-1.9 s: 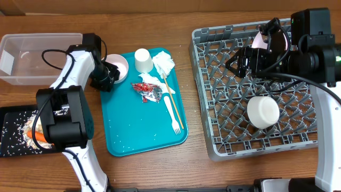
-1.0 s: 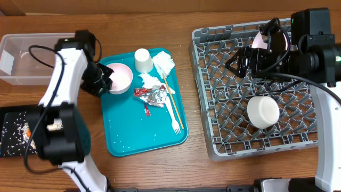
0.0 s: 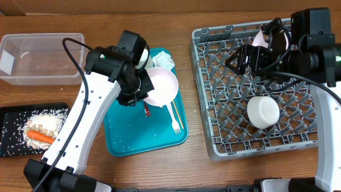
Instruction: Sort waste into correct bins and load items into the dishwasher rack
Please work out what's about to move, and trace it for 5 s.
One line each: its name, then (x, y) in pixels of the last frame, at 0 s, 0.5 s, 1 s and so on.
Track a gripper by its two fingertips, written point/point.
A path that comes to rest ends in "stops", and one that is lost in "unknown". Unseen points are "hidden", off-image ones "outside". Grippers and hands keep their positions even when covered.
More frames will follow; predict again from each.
small pink bowl: (159, 86) (155, 83) (147, 86) (146, 92) (151, 91) (162, 87) (207, 74) (255, 63) hidden hidden hidden
robot's left gripper: (143, 96)/(144, 96) (142, 92)/(144, 92) (132, 98)/(132, 98) (132, 103)/(132, 103) (129, 104)/(138, 98) (129, 94)/(138, 89) (117, 96)/(143, 82) (109, 95)/(137, 82) (105, 95)/(134, 82) stops
robot's right gripper: (227, 64)/(251, 70) (208, 81)/(230, 75) (161, 102)/(181, 84) (163, 88)/(179, 83) (172, 86)/(172, 86) (178, 84)/(178, 84) (233, 69)/(233, 69) (300, 62)/(301, 62) outside outside outside

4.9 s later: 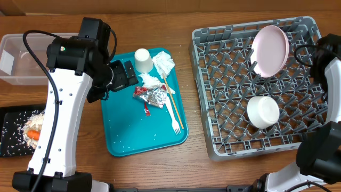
small pink bowl: hidden hidden (333, 93) (332, 93) (331, 94) (327, 90) (330, 87) (328, 89) (326, 92) stops
robot's right gripper: outside outside (339, 108)/(339, 108) outside outside (332, 100)/(332, 100) (329, 95)/(330, 95) (326, 86)/(337, 93) (303, 71)/(317, 81) (312, 73)/(333, 87) (301, 82)/(318, 91)

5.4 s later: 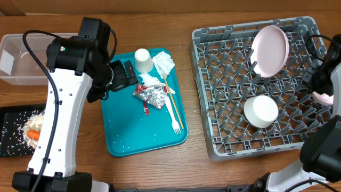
small pink bowl: (325, 92) (320, 84) (313, 77) (302, 74) (300, 73) (304, 82) (302, 104) stops
robot's right gripper: (310, 86)/(313, 88) (318, 77)/(318, 77) (318, 64)/(318, 64) (306, 60)/(306, 60) (309, 68)/(309, 68) (321, 82)/(321, 82) (335, 87)/(336, 89) (329, 68)/(340, 89) (254, 77)/(274, 75) (218, 71)/(247, 78) (202, 71)/(229, 78)

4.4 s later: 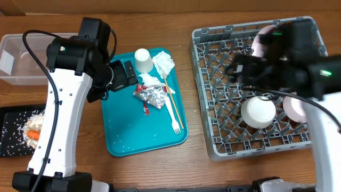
red and silver foil wrapper: (151, 98) (151, 98) (151, 98) (151, 98) (151, 99) (151, 101) (150, 104) (147, 108) (142, 93) (104, 65) (67, 60)
robot's left gripper: (105, 94)/(134, 82) (105, 94)/(134, 82) (105, 93)/(133, 80) (118, 88)/(144, 71) (132, 98)/(150, 77) (137, 105)/(153, 87) (137, 109)/(154, 93) (137, 108)/(146, 102) (139, 94)/(139, 94) (96, 55)/(96, 55) (41, 46)/(43, 40)
robot's right gripper: (225, 72)/(252, 78) (202, 70)/(230, 77) (201, 72)/(228, 79) stops

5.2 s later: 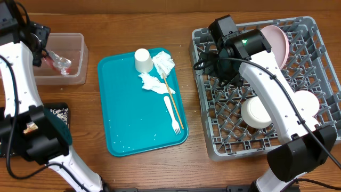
red and silver foil wrapper: (57, 62) (64, 66) stops
long crumpled white napkin: (156, 84) (156, 84) (156, 84) (156, 84) (157, 85) (157, 89) (150, 87) (138, 80) (90, 50) (51, 55) (49, 72)
robot's left gripper: (37, 57)/(44, 35) (28, 62)/(40, 36) (89, 63)/(108, 42) (138, 83)/(157, 67) (143, 97)/(156, 80) (144, 96)/(153, 85) (143, 102)/(143, 102) (128, 86)/(128, 85) (68, 46)/(68, 46) (34, 63)/(41, 43) (35, 67)/(49, 43)

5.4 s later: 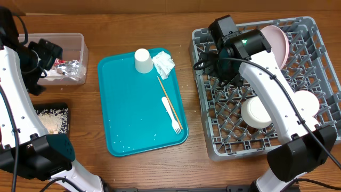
white cup: (143, 60) (143, 60) (143, 60) (143, 60) (143, 60) (143, 60) (141, 61) (148, 57) (167, 47) (185, 37) (197, 31)
robot's left gripper: (46, 87)/(61, 60) (39, 93)/(57, 67) stops
robot's right gripper: (201, 72)/(228, 79) (192, 66)/(218, 74) (156, 43)/(181, 44) (133, 45)/(157, 38) (133, 49)/(154, 40) (131, 56)/(150, 46) (130, 63)/(149, 53) (134, 63)/(147, 56) (137, 64)/(150, 58) (149, 38)/(165, 33) (224, 21)/(241, 22)

